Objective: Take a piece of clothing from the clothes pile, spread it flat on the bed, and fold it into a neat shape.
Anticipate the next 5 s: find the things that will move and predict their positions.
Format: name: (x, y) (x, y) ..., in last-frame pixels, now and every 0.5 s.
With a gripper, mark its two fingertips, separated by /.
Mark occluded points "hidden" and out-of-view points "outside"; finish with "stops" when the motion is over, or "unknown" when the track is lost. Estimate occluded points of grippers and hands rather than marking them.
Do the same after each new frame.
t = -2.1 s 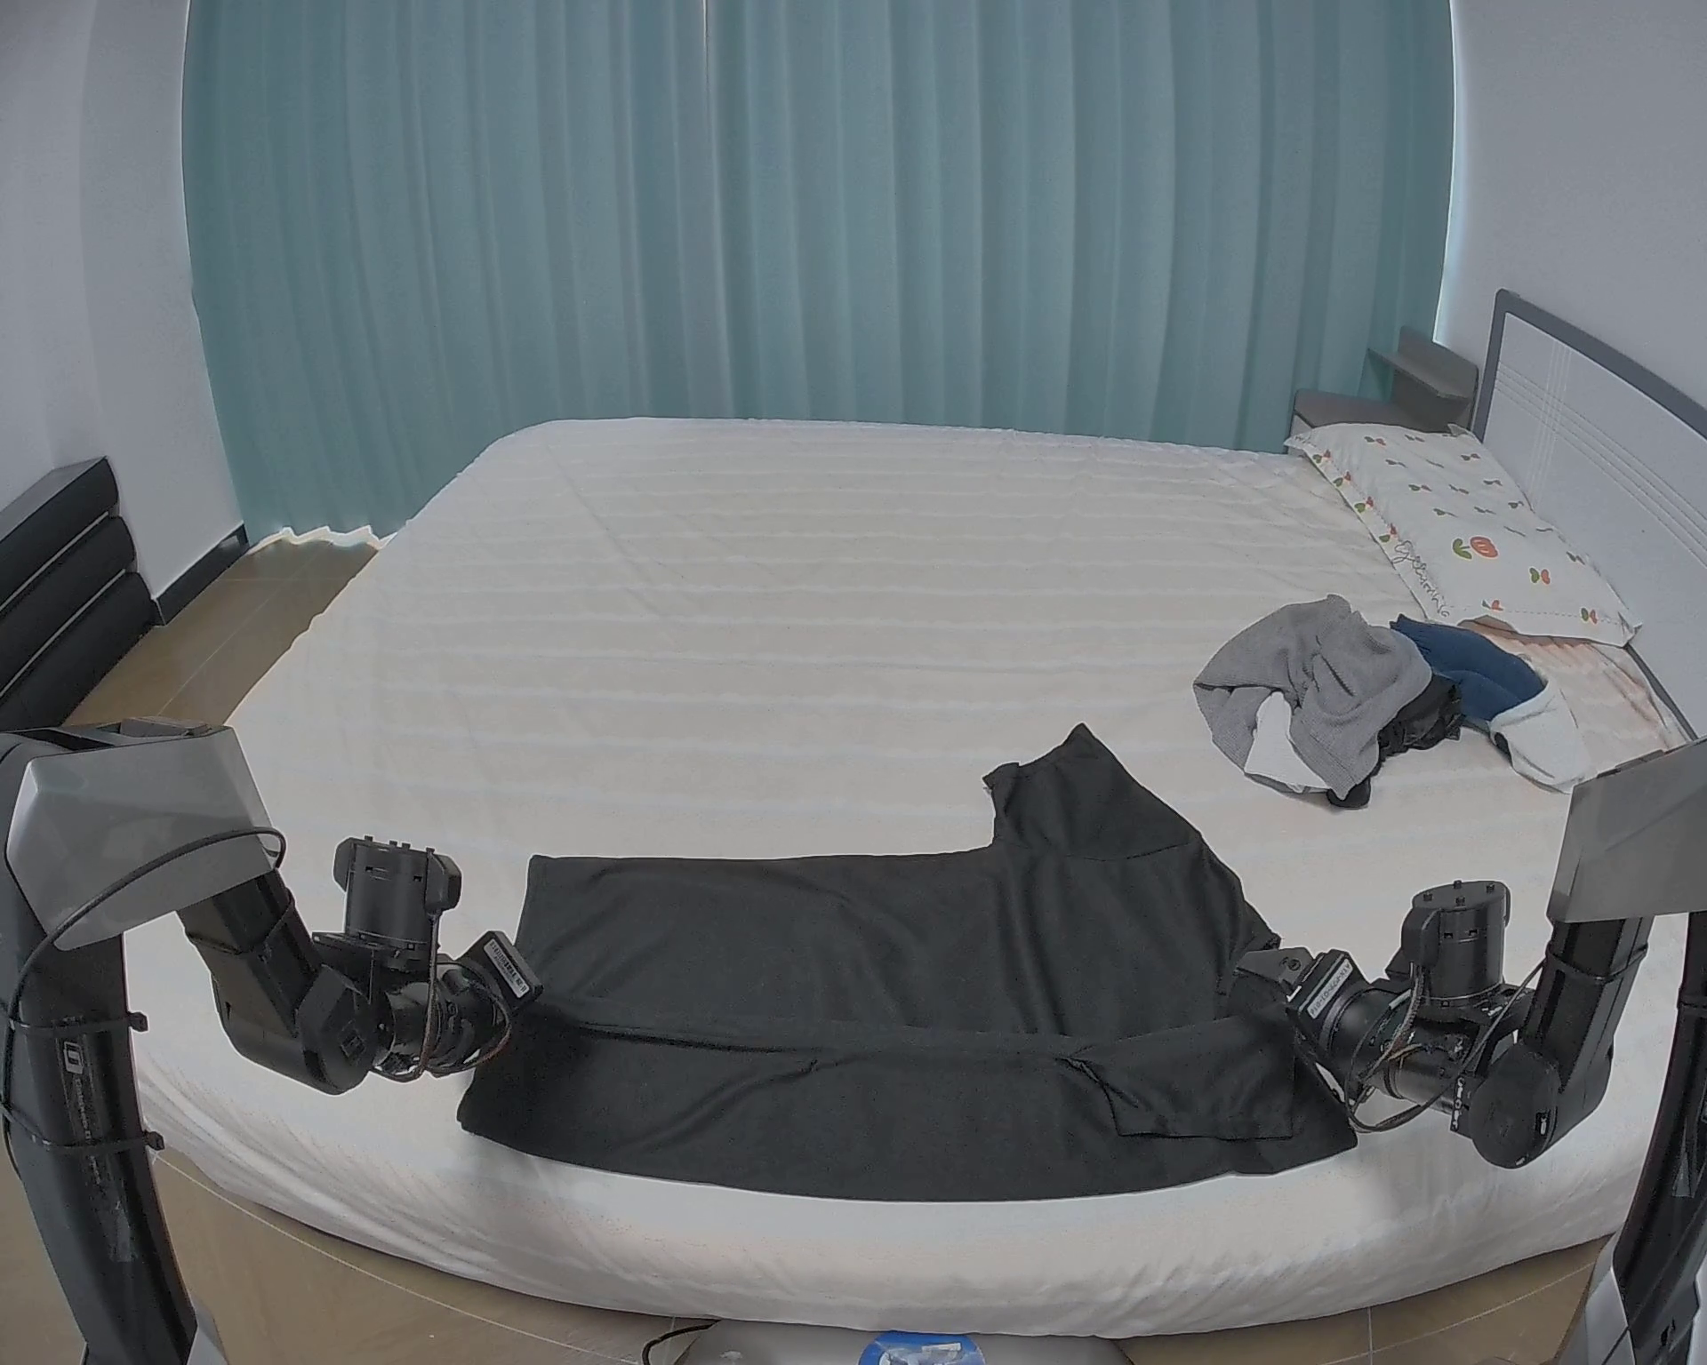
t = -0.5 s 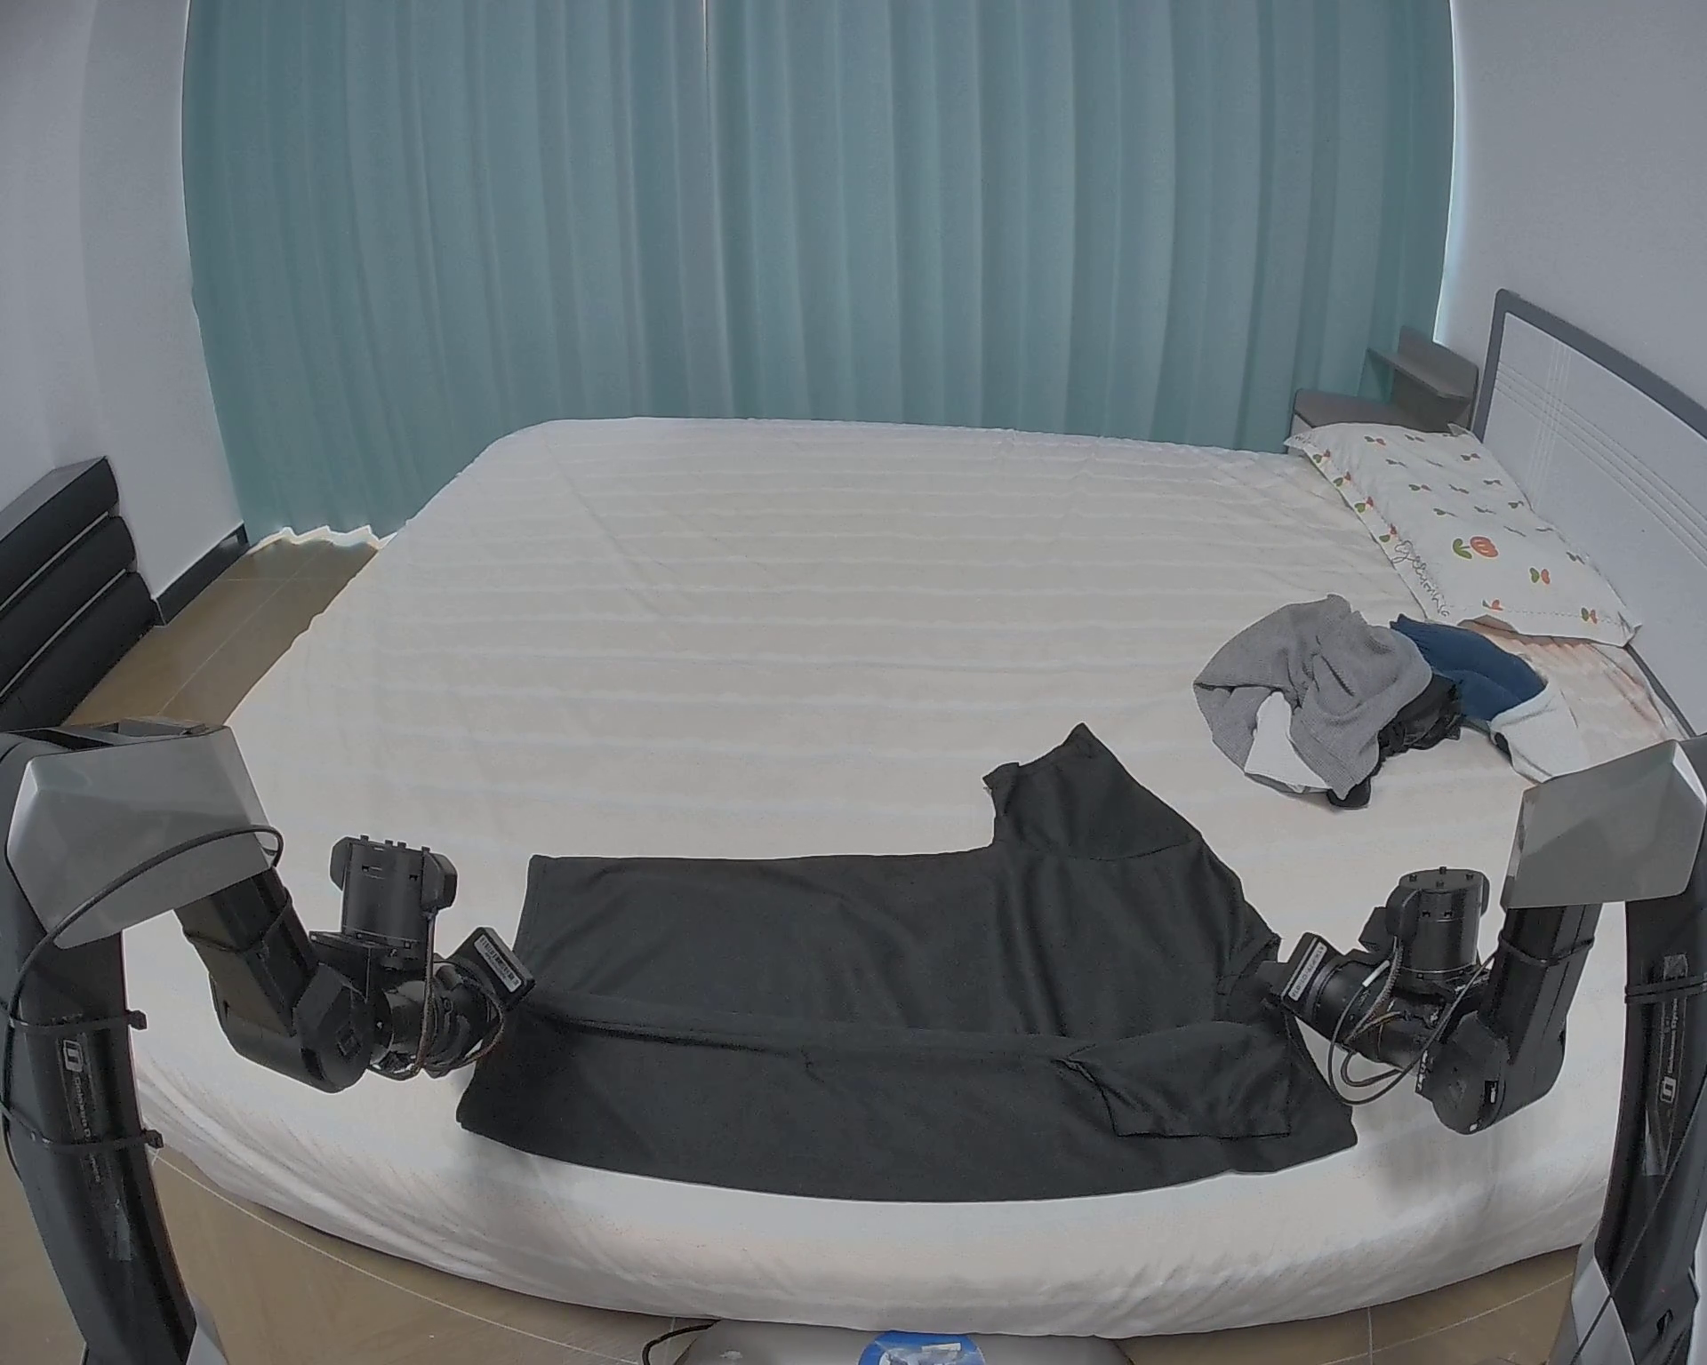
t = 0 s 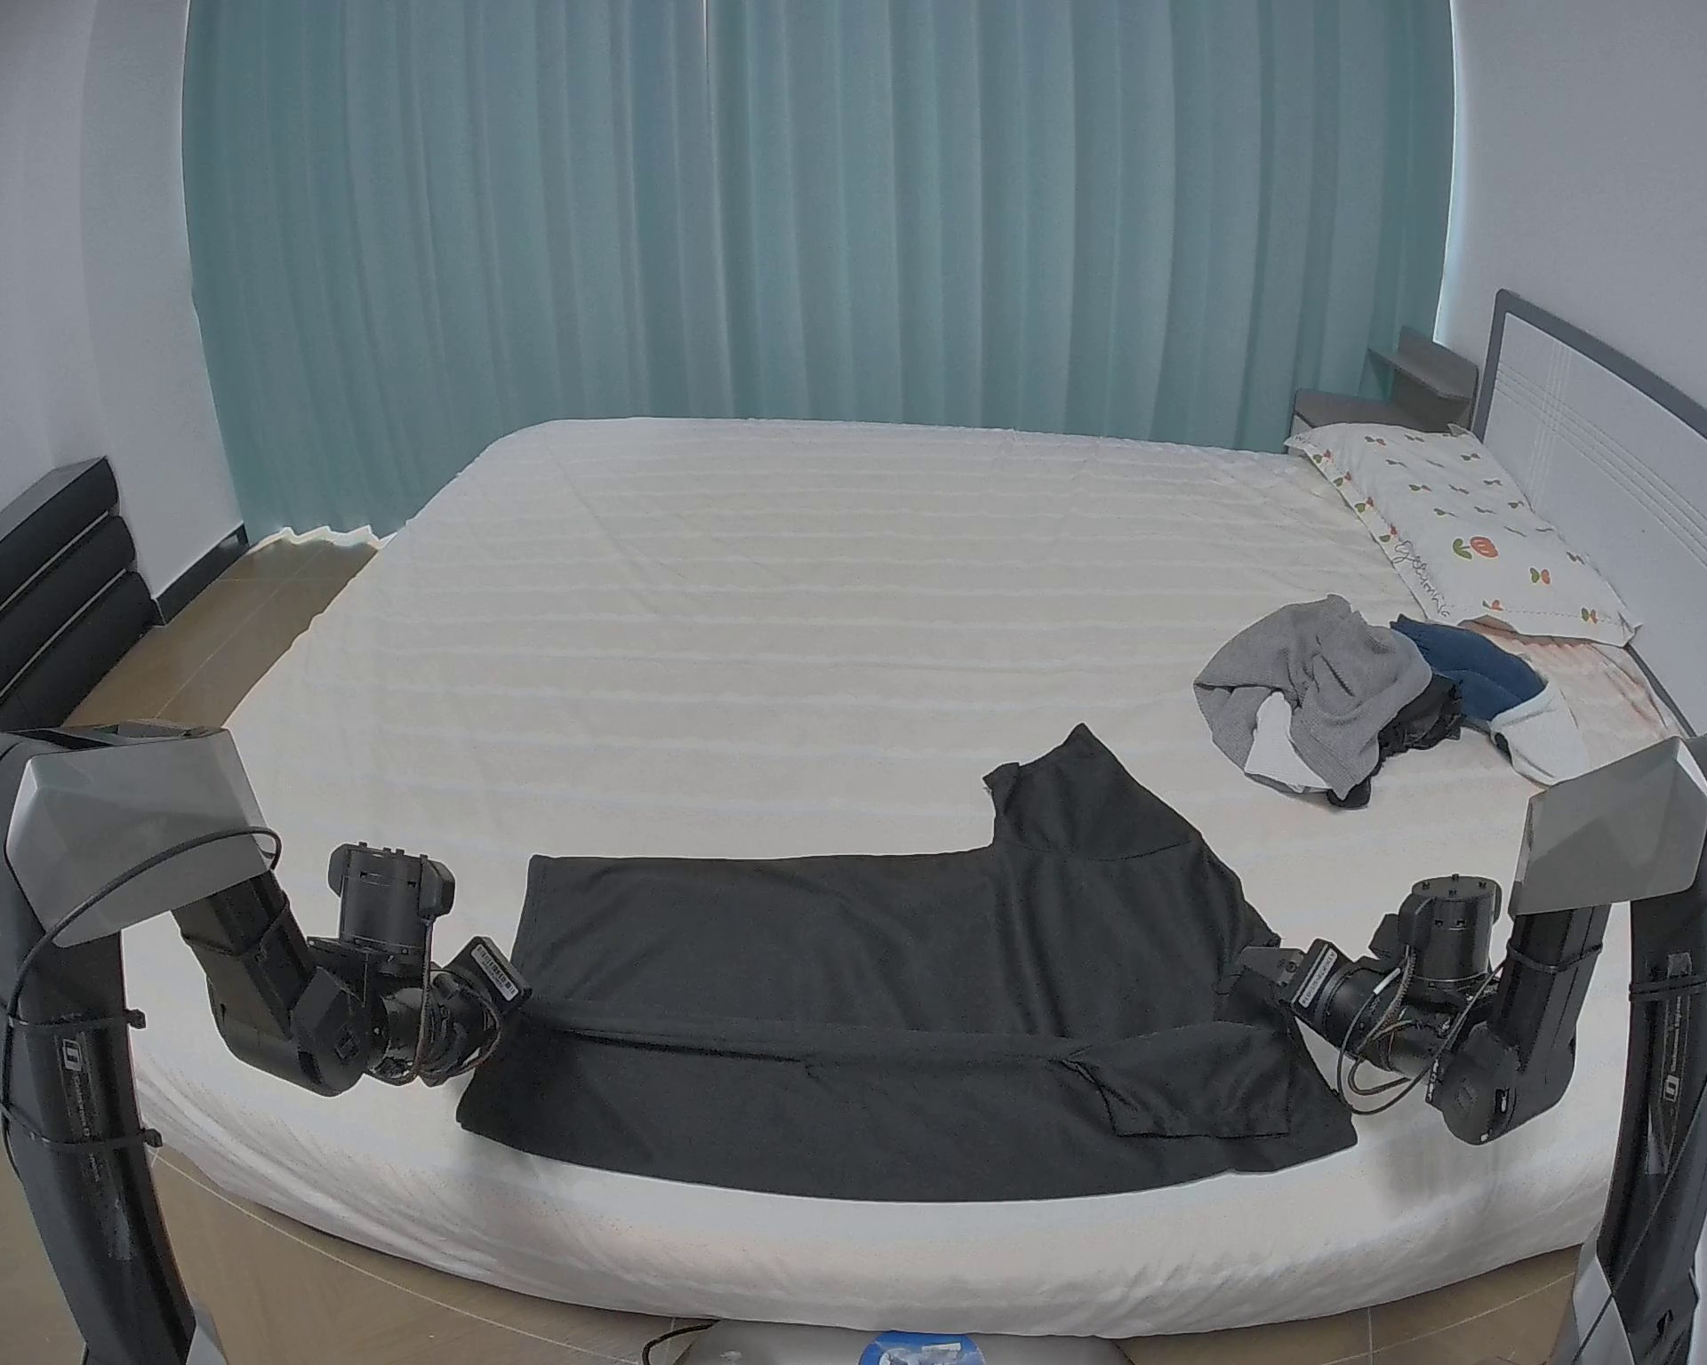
robot's left gripper: (505, 1009)/(510, 1005) (505, 1010)/(510, 1006) (503, 1021)/(508, 1017) (495, 1023)/(500, 1018) (446, 1022)/(518, 942) (479, 904)/(546, 821) (515, 873)/(584, 803) (525, 886)/(594, 821) (551, 857)/(555, 853) (543, 852)/(546, 847) (538, 869)/(542, 864)
robot's right gripper: (1247, 940)/(1304, 987) (1227, 976)/(1284, 1012) (1262, 976)/(1265, 979) (1257, 977)/(1270, 987) (1255, 928)/(1309, 989) (1265, 915)/(1308, 988) (1256, 920)/(1296, 997) (1255, 922)/(1295, 999) (1261, 894)/(1301, 971) (1219, 814)/(1281, 878) (1164, 749)/(1237, 795)

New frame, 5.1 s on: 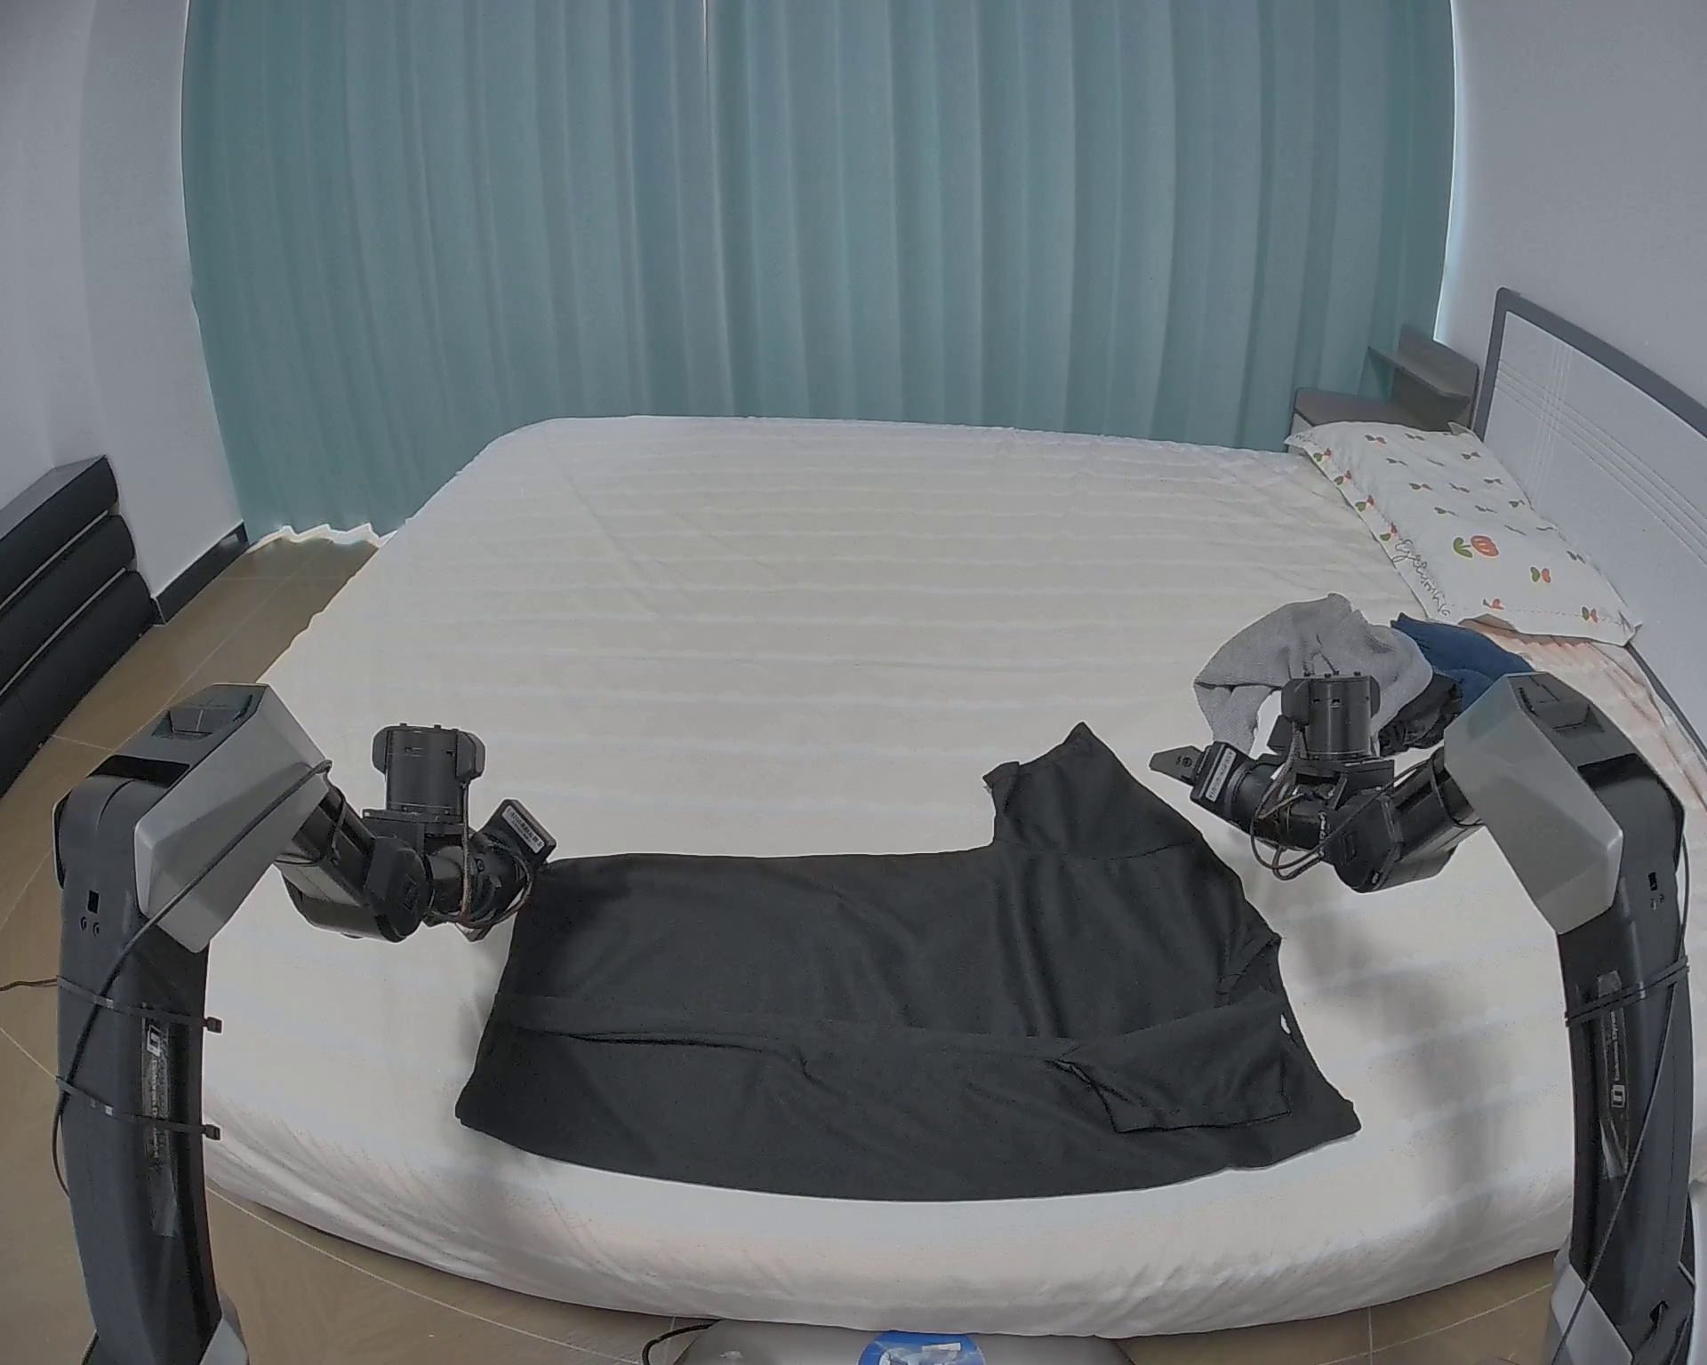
black T-shirt: (920, 1002) (920, 1002) (920, 1002) (918, 1002) (915, 1001) (912, 1002) (912, 1018) (928, 1053) stops
robot's left gripper: (538, 870)/(541, 866) (536, 873)/(540, 869) (536, 872)/(540, 868) (527, 856)/(531, 851) (510, 839)/(513, 835) (501, 850)/(504, 846) (492, 877)/(496, 873) (480, 977)/(484, 974) (480, 1031)/(485, 1028) (435, 1055)/(525, 1005) (439, 993)/(522, 925)
robot's right gripper: (1156, 756)/(1230, 801) (1139, 771)/(1211, 813) (1175, 799)/(1179, 801) (1198, 778)/(1202, 780) (1228, 757)/(1231, 760) (1244, 779)/(1247, 783) (1270, 835)/(1273, 838) (1282, 942)/(1286, 944) (1288, 977)/(1292, 979) (1269, 974)/(1309, 989) (1276, 875)/(1336, 932)

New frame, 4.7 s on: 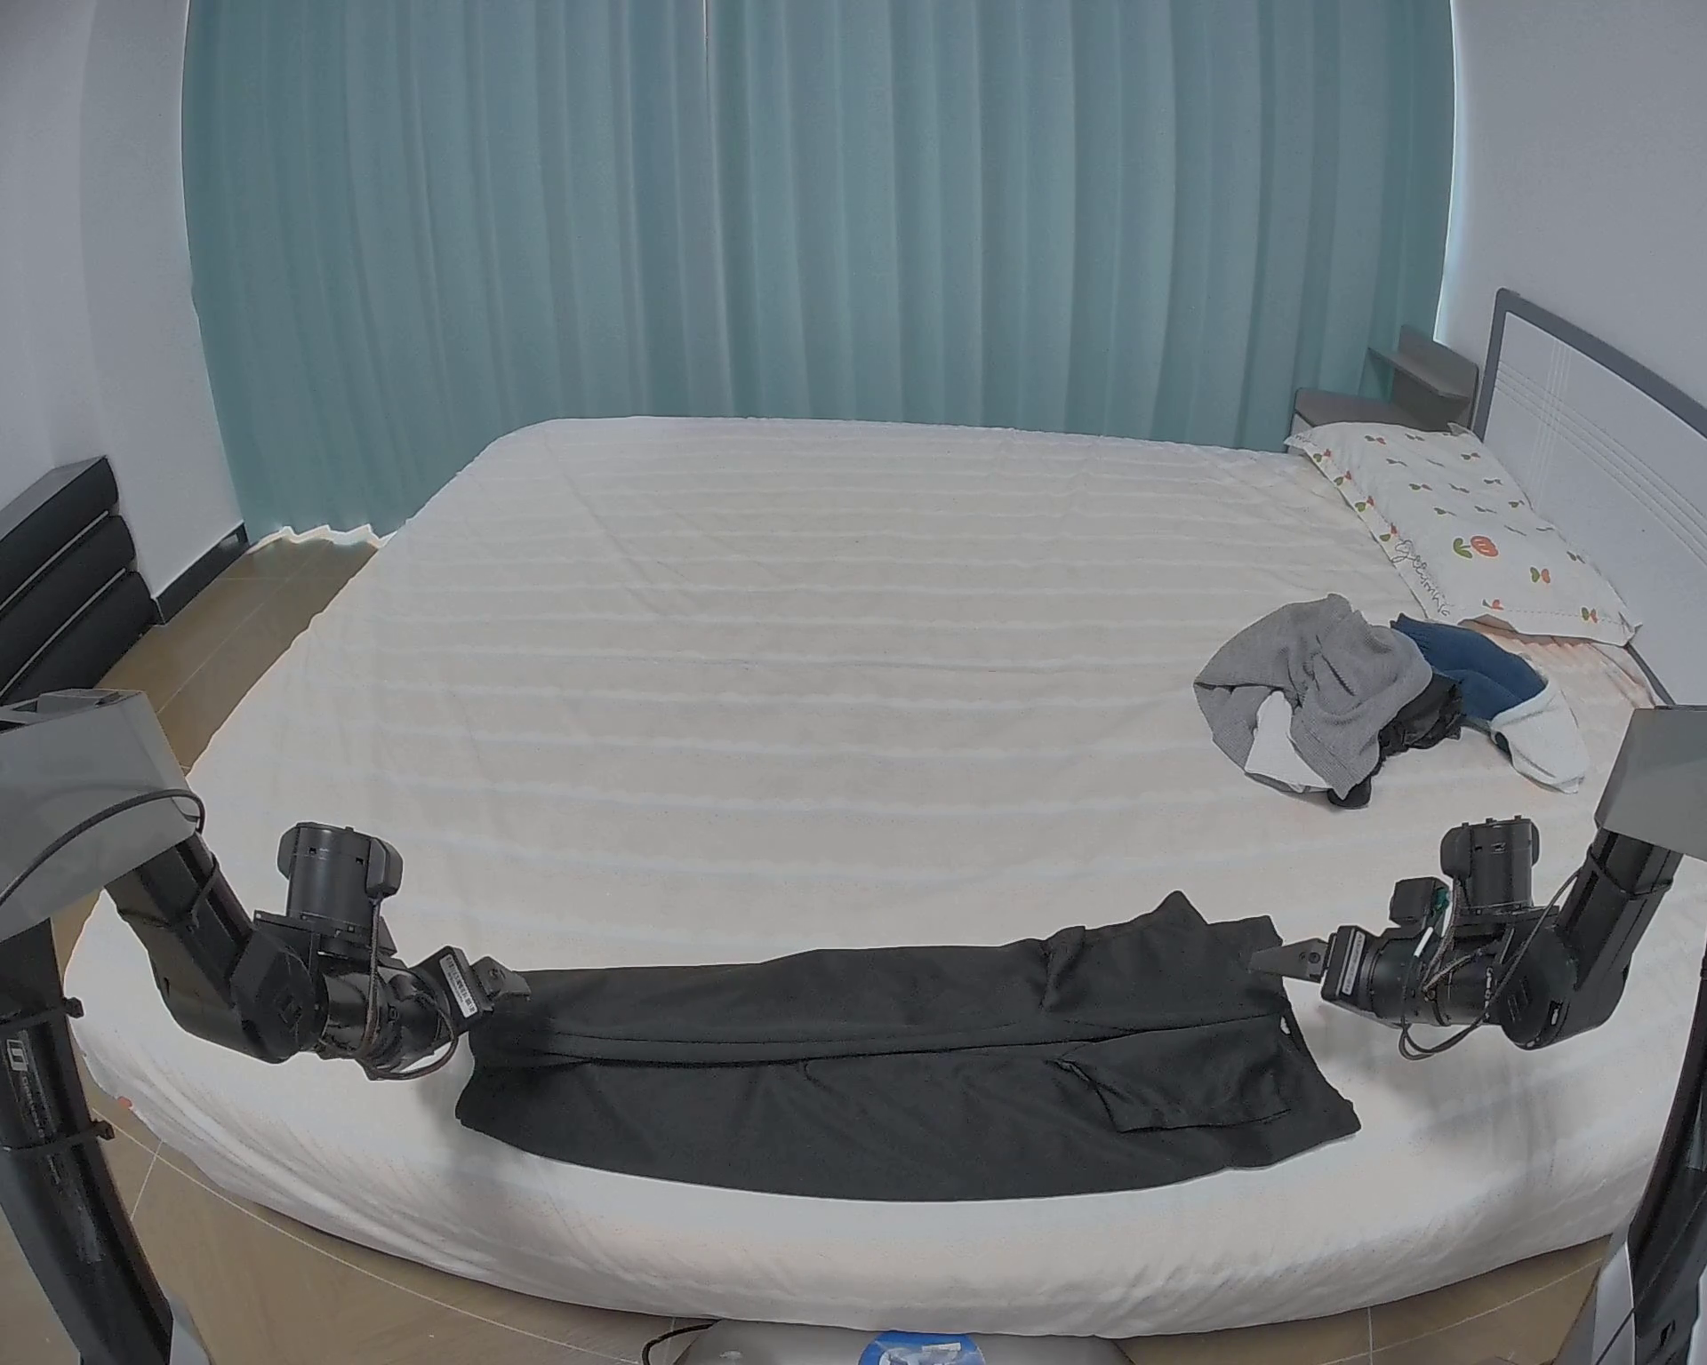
black T-shirt: (931, 1061) (931, 1061) (931, 1061) (926, 1058) (922, 1056) (920, 1056) (920, 1056) (922, 1056) (922, 1045) (920, 1018) (919, 992)
robot's left gripper: (428, 1043)/(520, 988) (458, 993)/(540, 925) (490, 983)/(547, 938) (505, 954)/(509, 950) (486, 935)/(489, 931) (488, 938)/(491, 934) (488, 940)/(492, 935) (488, 941)/(492, 937) (457, 976)/(518, 897) (445, 998)/(509, 915) (478, 1008)/(547, 927)
robot's right gripper: (1264, 940)/(1334, 973) (1276, 848)/(1326, 922) (1273, 858)/(1317, 936) (1278, 865)/(1322, 944) (1272, 869)/(1317, 947) (1246, 867)/(1294, 943) (1244, 888)/(1268, 921) (1273, 904)/(1276, 908) (1265, 865)/(1313, 939) (1272, 873)/(1318, 951) (1269, 877)/(1315, 955)

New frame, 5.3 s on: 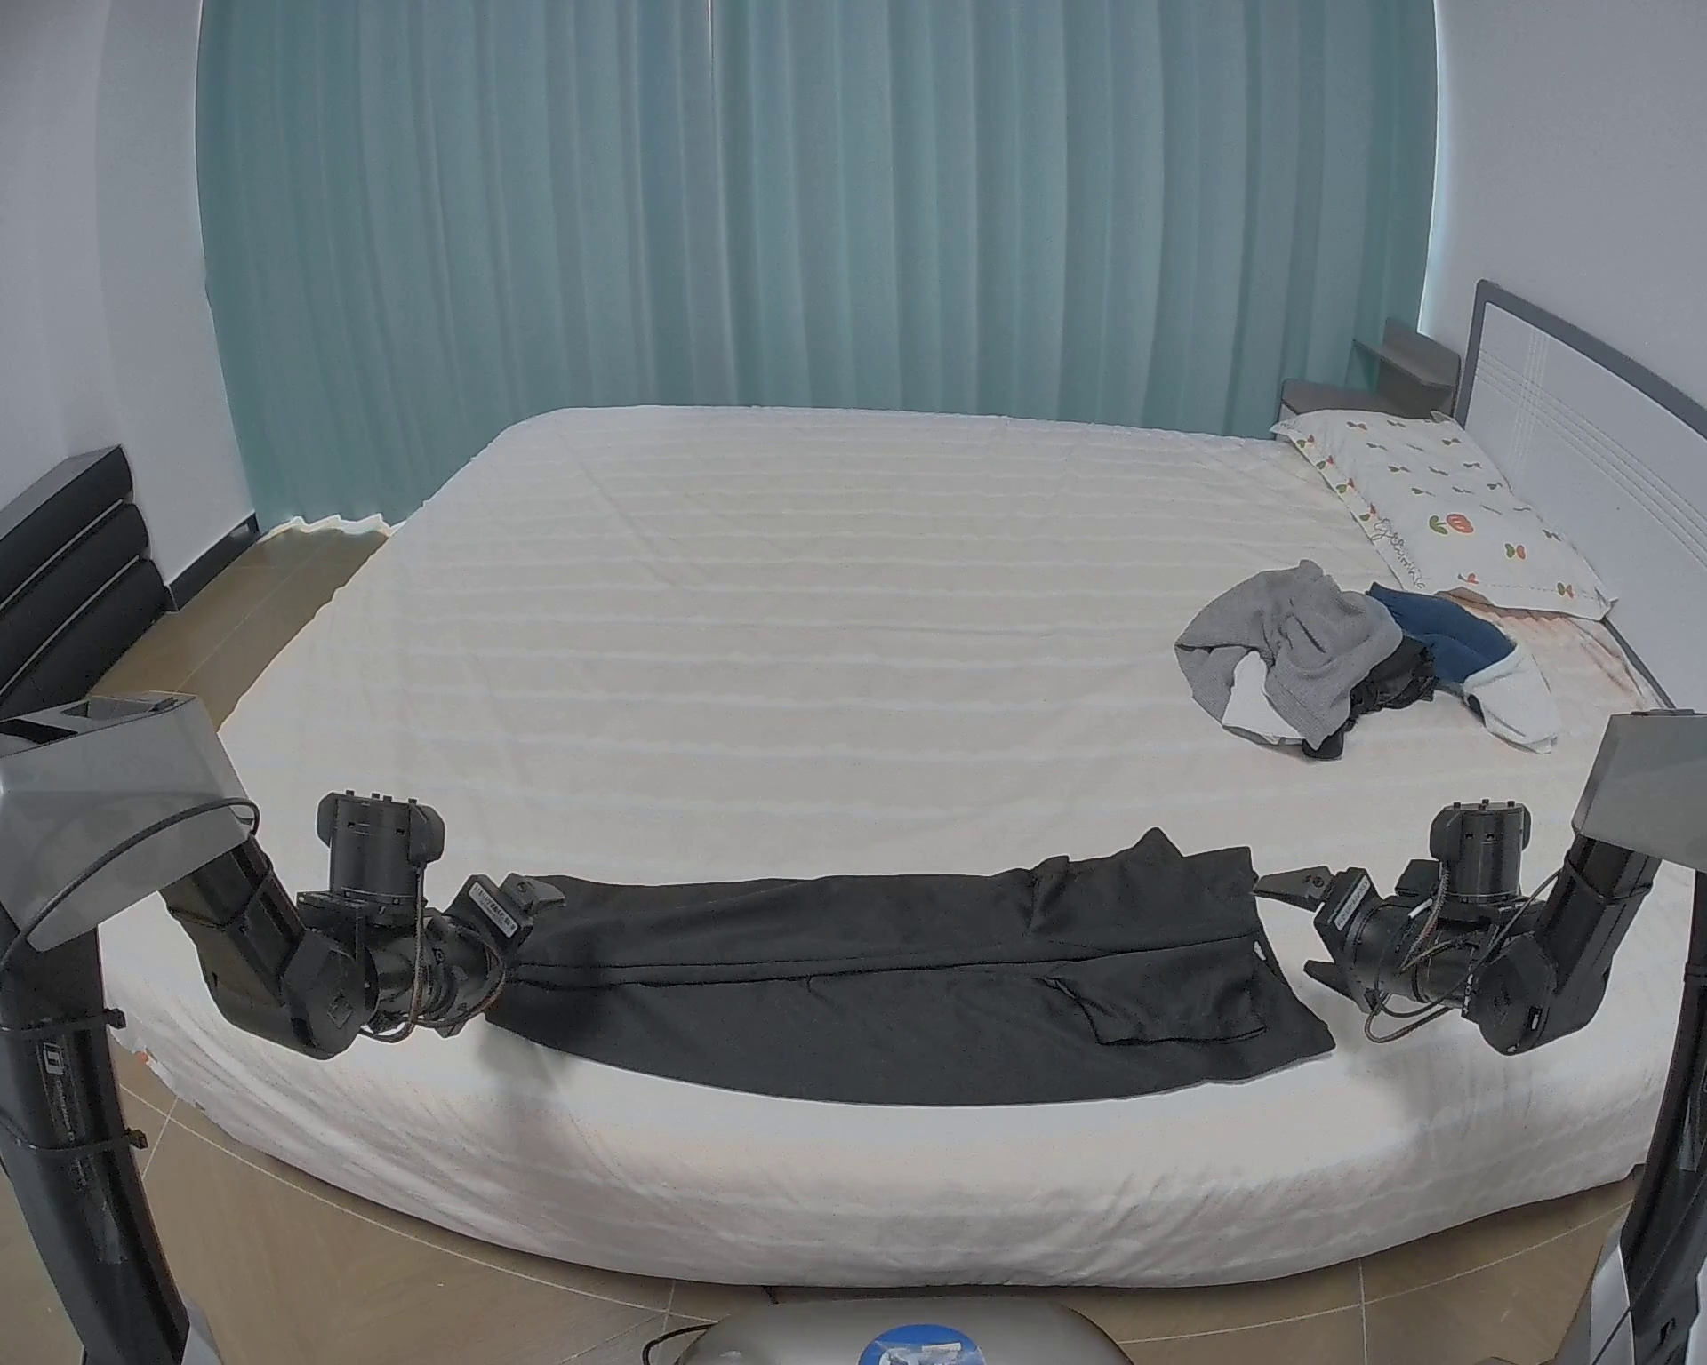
black T-shirt: (918, 976) (918, 976) (918, 976) (915, 976) (909, 968) (907, 968) (892, 949) (894, 932) (911, 965) stops
robot's left gripper: (495, 987)/(560, 899) (504, 985)/(571, 900) (527, 929)/(530, 924) (519, 873)/(522, 868) (507, 850)/(510, 844) (509, 846)/(512, 841) (511, 777)/(514, 771) (522, 764)/(525, 759) (527, 906)/(531, 903) (532, 944)/(536, 941) (482, 966)/(563, 903)
robot's right gripper: (1261, 877)/(1308, 954) (1256, 872)/(1304, 950) (1231, 858)/(1284, 938) (1172, 842)/(1231, 924) (1146, 862)/(1207, 940) (1179, 901)/(1182, 905) (1207, 813)/(1210, 818) (1211, 767)/(1214, 772) (1216, 877)/(1219, 881) (1213, 908)/(1218, 912) (1211, 835)/(1278, 906)

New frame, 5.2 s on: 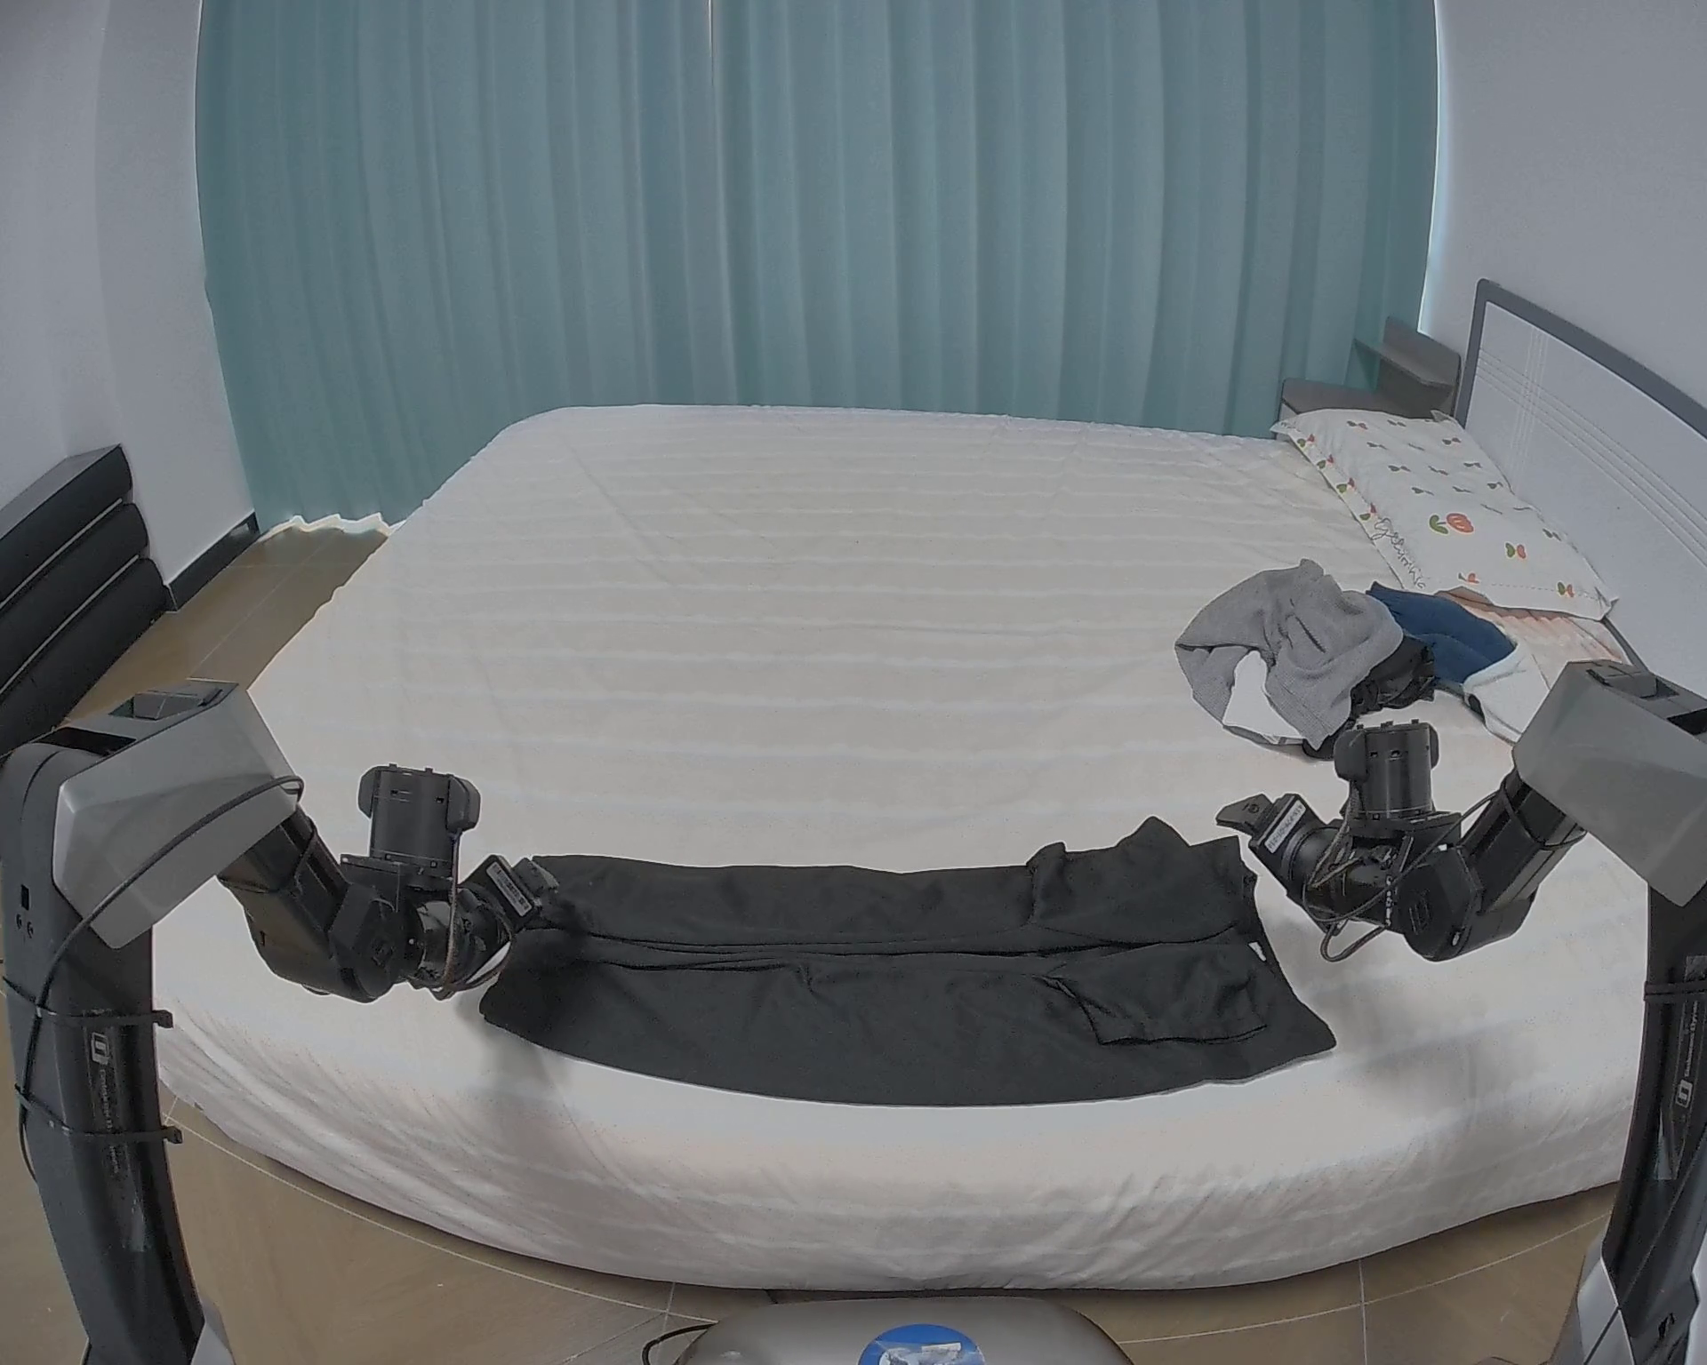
black T-shirt: (912, 968) (912, 968) (912, 968) (912, 969) (912, 970) (912, 1003) (912, 1035) stops
robot's left gripper: (468, 957)/(540, 880) (475, 945)/(531, 854) (477, 954)/(533, 864) (478, 955)/(534, 865) (477, 956)/(533, 866) (467, 943)/(516, 847) (484, 946)/(536, 851) (508, 939)/(570, 857) (508, 946)/(578, 873) (532, 905)/(536, 902) (512, 908)/(516, 904)
robot's right gripper: (1220, 805)/(1285, 877) (1176, 816)/(1249, 867) (1199, 866)/(1210, 872) (1223, 889)/(1226, 891) (1203, 862)/(1266, 911) (1239, 816)/(1291, 905) (1236, 828)/(1275, 924) (1222, 854)/(1262, 948) stops

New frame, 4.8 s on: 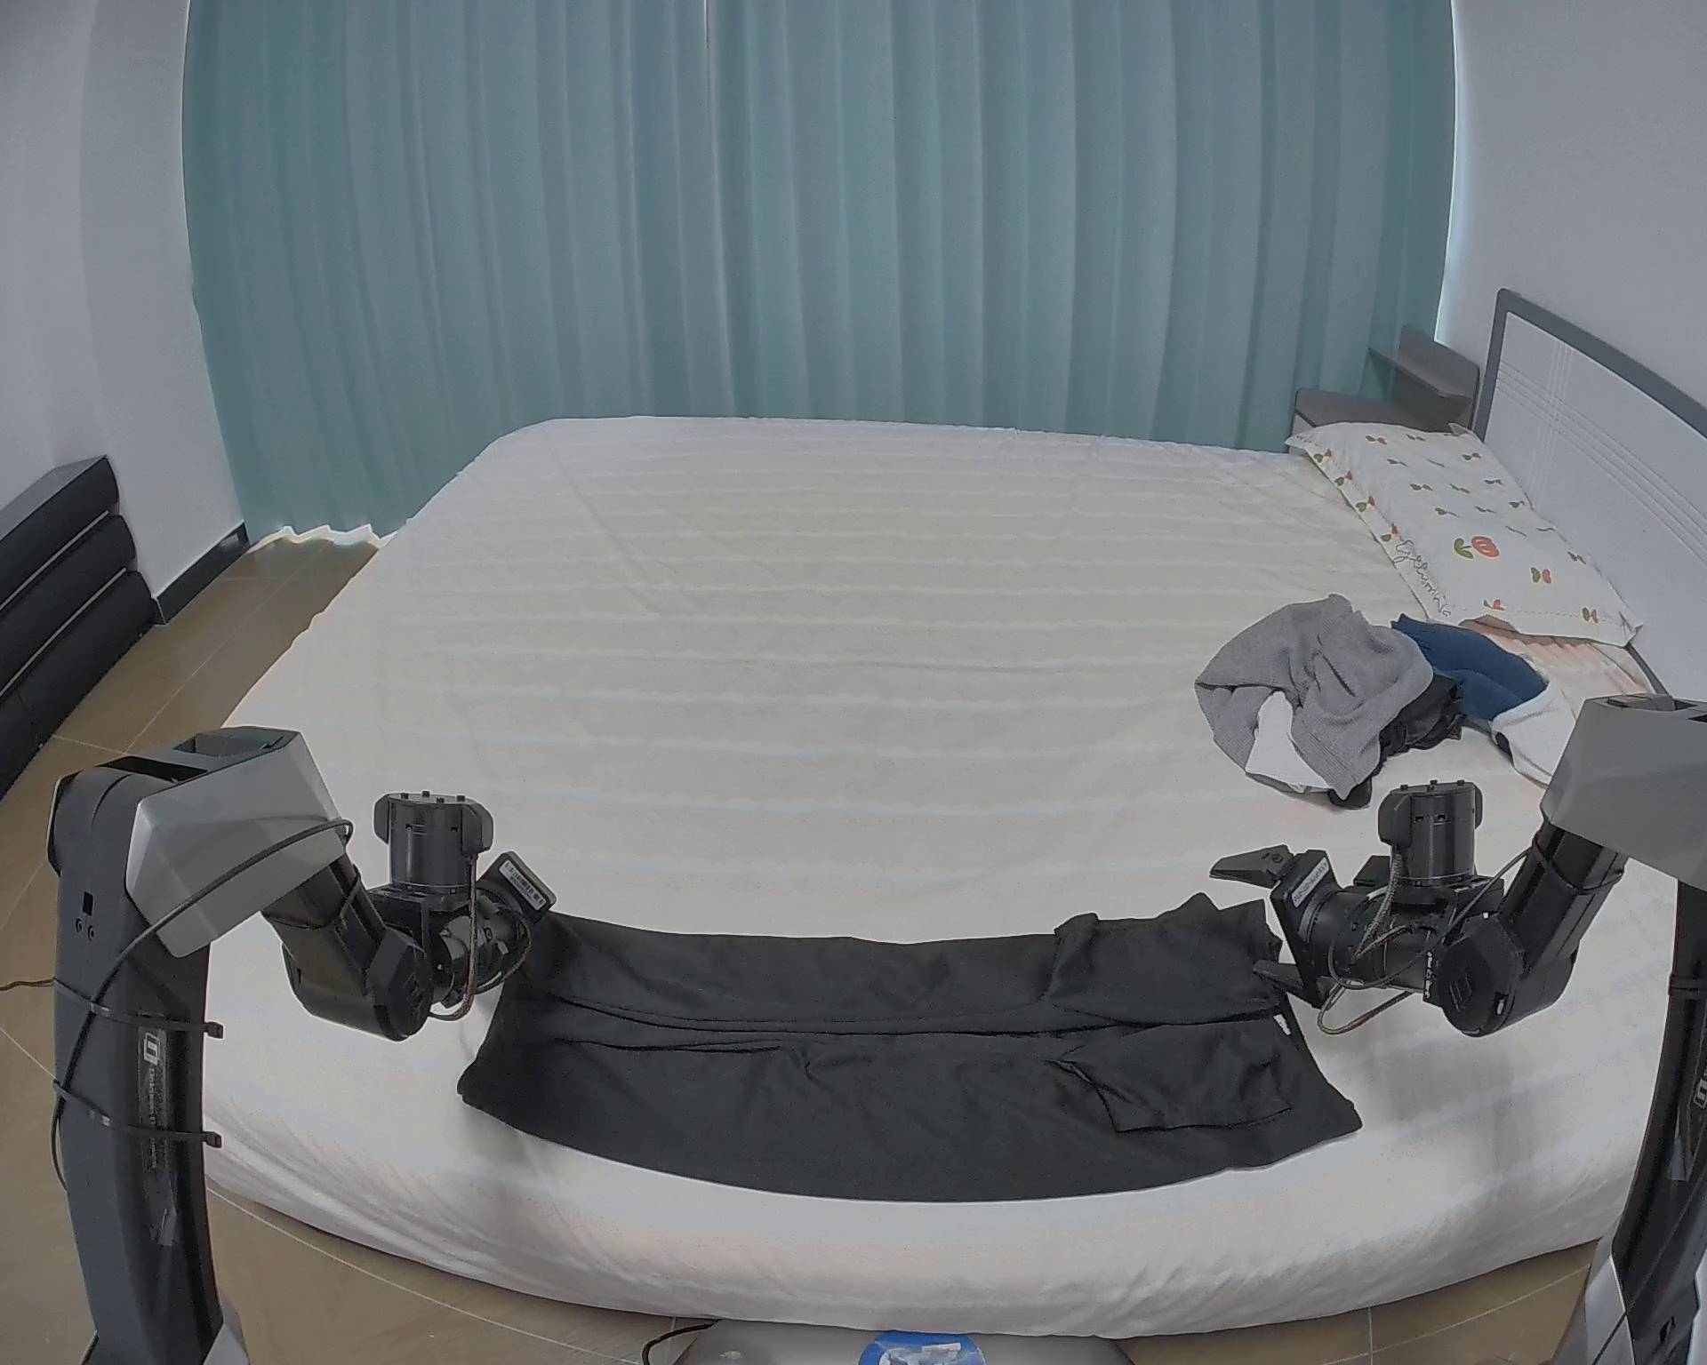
black T-shirt: (912, 1048) (912, 1048) (912, 1048) (914, 1010) (915, 994) stops
robot's left gripper: (523, 908)/(527, 904) (510, 914)/(517, 907) (463, 964)/(523, 881) (463, 1014)/(536, 942) (474, 1041)/(549, 979) (489, 1046)/(494, 1043) (450, 1060)/(519, 1027) (446, 975)/(522, 902) (486, 907)/(556, 827) (507, 946)/(594, 893) (506, 960)/(596, 918)
robot's right gripper: (1220, 860)/(1261, 954) (1221, 861)/(1261, 955) (1227, 861)/(1266, 956) (1227, 871)/(1267, 965) (1223, 873)/(1264, 967) (1222, 873)/(1263, 967) (1221, 874)/(1263, 967) (1234, 863)/(1273, 958) (1218, 886)/(1267, 972) (1195, 919)/(1249, 1001) (1193, 920)/(1247, 1001)

